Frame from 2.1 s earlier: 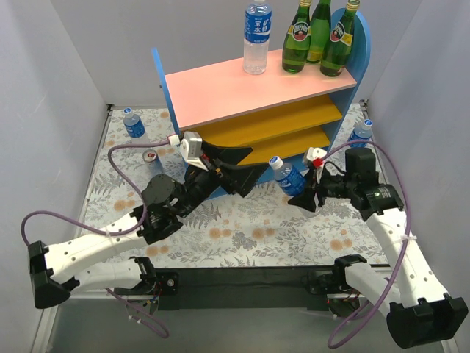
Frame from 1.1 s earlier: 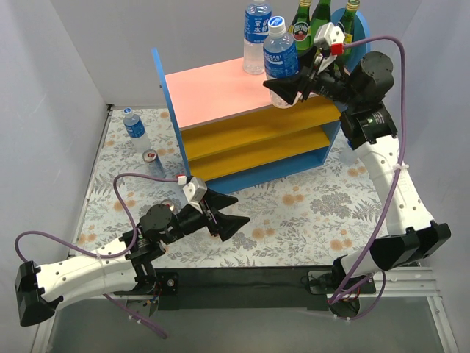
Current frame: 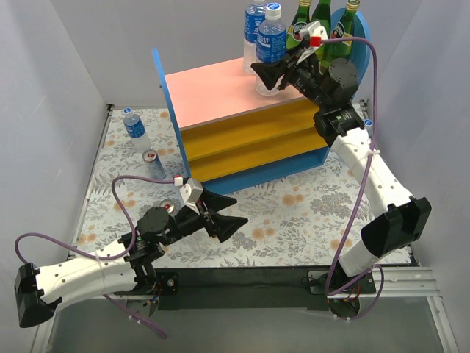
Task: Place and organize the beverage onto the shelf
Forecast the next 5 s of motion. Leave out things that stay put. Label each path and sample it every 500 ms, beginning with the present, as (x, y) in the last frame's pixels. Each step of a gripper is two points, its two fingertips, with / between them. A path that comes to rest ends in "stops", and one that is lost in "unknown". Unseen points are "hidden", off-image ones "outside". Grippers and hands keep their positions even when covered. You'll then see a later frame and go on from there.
clear bottle with blue label: (357, 142) (357, 142) (357, 142) (357, 142) (357, 142) (357, 142) (357, 142) (357, 142) (357, 142) (356, 145) (348, 162)
robot's left gripper: (237, 200)/(248, 218) (234, 200)/(246, 218) (234, 200)/(245, 218) (232, 202)/(244, 220) (232, 200)/(244, 219) (231, 205)/(244, 223) (230, 213)/(243, 229) (232, 214)/(245, 230) (235, 216)/(247, 232) (236, 216)/(248, 233) (249, 208)/(260, 229)
robot's right gripper: (253, 62)/(265, 52) (252, 62)/(266, 51) (250, 57)/(275, 39) (264, 57)/(290, 33) (290, 77)/(316, 51) (335, 124)/(366, 104) (361, 136)/(383, 134) (363, 124)/(384, 123) (358, 128)/(376, 126) (362, 124)/(369, 123) (357, 147)/(365, 145)

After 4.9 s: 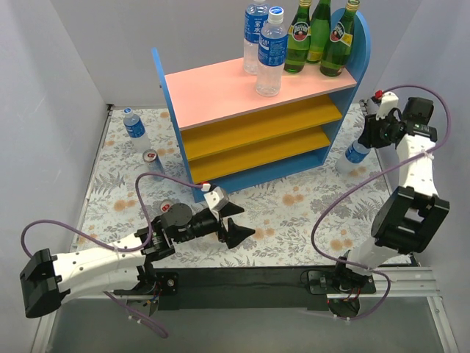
clear bottle with blue label: (353, 155) (330, 191) (298, 201) (294, 201) (283, 209) (271, 202) (265, 147) (258, 102) (237, 68) (227, 54) (226, 47)
robot's left gripper: (244, 210)/(255, 230) (271, 201)/(281, 224) (288, 189)/(300, 211) (295, 187)/(306, 206) (287, 200)/(293, 212) (272, 193)/(279, 208) (265, 134)/(280, 148) (255, 89)/(274, 100) (230, 58)/(250, 65) (219, 42)/(238, 45) (220, 40)/(239, 43)
robot's right gripper: (359, 140)/(367, 138) (330, 175)/(337, 170) (297, 187)/(300, 180) (293, 186)/(296, 178) (290, 191)/(300, 167) (315, 167)/(337, 147) (320, 176)/(341, 163) (320, 185)/(340, 174) stops

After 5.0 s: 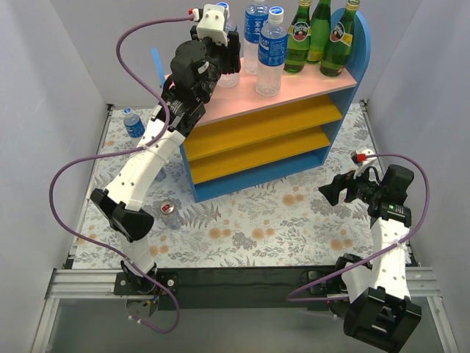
robot's left gripper: (219, 40)/(238, 43) (224, 39)/(243, 41) (221, 31)/(248, 35) (217, 34)/(245, 38) (219, 39)/(240, 43) (218, 38)/(238, 41) (216, 37)/(236, 40) (214, 36)/(240, 40) (163, 25)/(193, 27) (105, 56)/(134, 48) (93, 97)/(111, 85)

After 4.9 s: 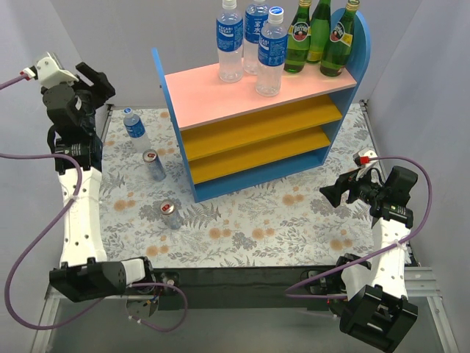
clear bottle with blue label: (137, 131) (137, 131) (138, 130) (139, 129) (139, 129) (132, 132) (123, 137) (138, 143) (156, 150) (166, 165) (193, 193)
robot's left gripper: (83, 86)/(104, 74) (119, 121)/(135, 113) (125, 116)/(141, 113) (127, 113)/(141, 111) (130, 110)/(138, 109) (121, 115)/(130, 114) (105, 115)/(115, 113) (124, 124)/(134, 122) (137, 128)/(146, 127) (151, 141)/(161, 142) (186, 170)/(193, 175)

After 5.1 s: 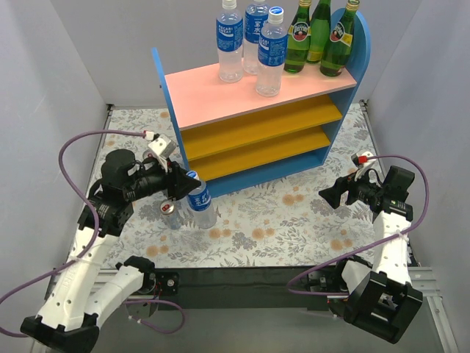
clear bottle with blue label: (201, 201) (247, 223) (271, 212) (270, 212) (269, 212) (269, 212) (269, 212) (274, 206) (274, 205) stops
robot's left gripper: (195, 176)/(201, 181) (250, 201)/(254, 210) (275, 196)/(280, 204) (274, 183)/(286, 201) (253, 189)/(266, 209) (240, 208)/(252, 227) (242, 206)/(253, 227) (255, 205)/(265, 227) (272, 190)/(284, 212) (277, 188)/(289, 210) (278, 194)/(285, 208)
robot's right gripper: (320, 191)/(337, 180) (320, 191)/(337, 180) (320, 191)/(337, 180) (318, 193)/(335, 180) (297, 201)/(304, 178) (278, 208)/(275, 182) (268, 205)/(267, 195) (271, 200)/(269, 191) (272, 199)/(270, 188) (272, 198)/(270, 187) (274, 200)/(272, 183)

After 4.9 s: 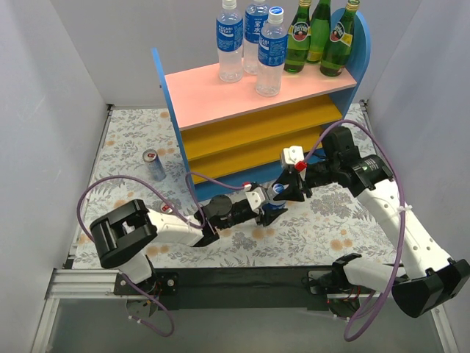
clear bottle with blue label: (274, 204) (261, 202) (260, 153) (262, 103) (244, 66) (238, 59) stops
robot's left gripper: (280, 193)/(287, 207) (264, 194)/(272, 208) (262, 142)/(277, 155) (259, 89)/(279, 100) (238, 55)/(259, 62) (232, 51)/(252, 56) (232, 51)/(251, 56) (232, 51)/(255, 57) (221, 40)/(251, 46) (218, 35)/(249, 43) (206, 51)/(235, 64)
robot's right gripper: (273, 197)/(272, 187) (297, 180)/(305, 150) (311, 190)/(326, 173) (310, 193)/(325, 176) stops

